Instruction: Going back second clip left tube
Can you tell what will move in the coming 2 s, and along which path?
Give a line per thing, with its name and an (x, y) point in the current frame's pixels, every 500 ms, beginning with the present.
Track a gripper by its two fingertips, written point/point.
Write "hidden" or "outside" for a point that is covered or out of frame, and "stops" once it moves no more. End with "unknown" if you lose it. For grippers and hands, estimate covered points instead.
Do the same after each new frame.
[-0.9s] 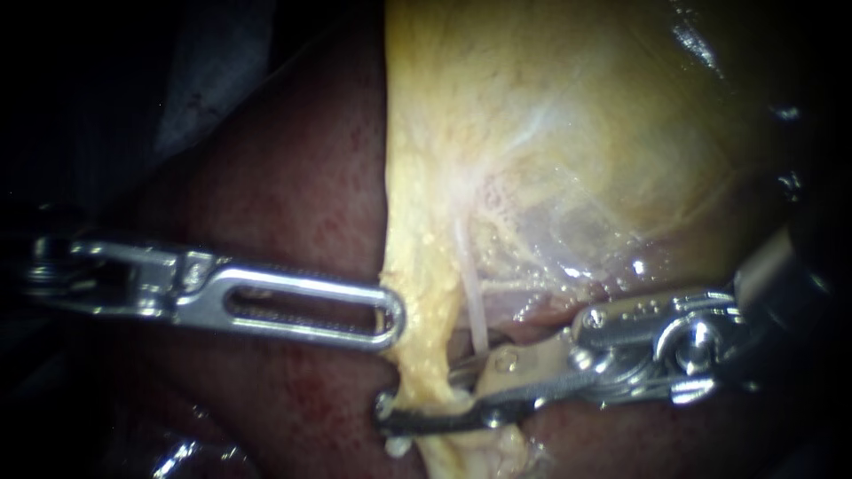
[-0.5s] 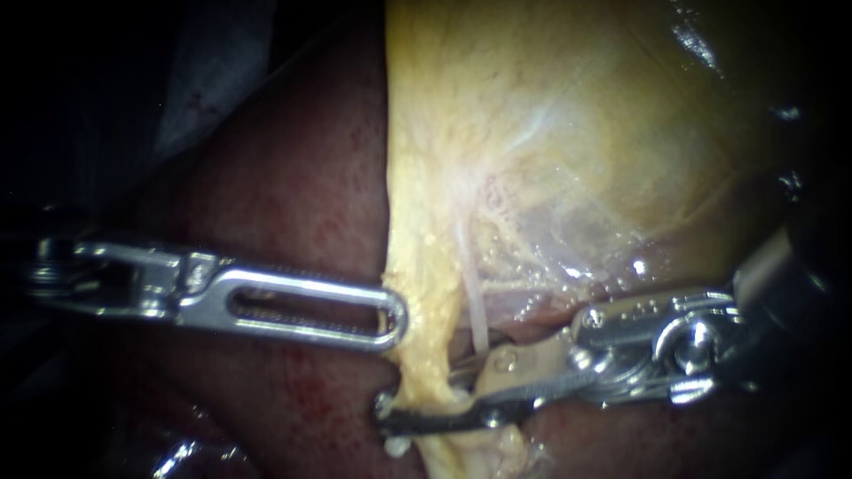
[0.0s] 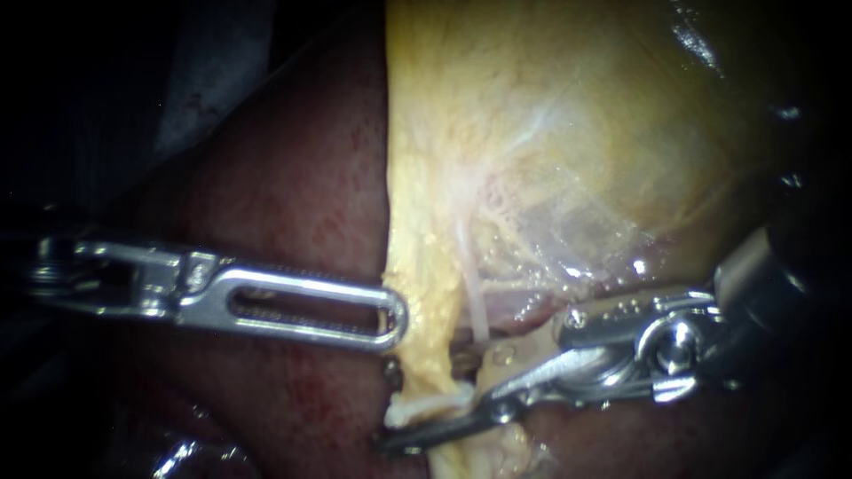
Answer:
white surgical clip: (429, 406) (431, 404) (430, 404) (432, 402) (448, 404)
thick yellow tube: (427, 354) (428, 354) (428, 354) (431, 353) (453, 353)
left gripper: (407, 319)/(398, 325) (407, 319)/(398, 324) (405, 317)/(396, 324) (409, 315)/(399, 322) (445, 312)/(435, 319)
right gripper: (377, 444)/(391, 366) (408, 438)/(421, 356) (535, 391)/(537, 308) (608, 351)/(605, 267) (624, 340)/(620, 253)

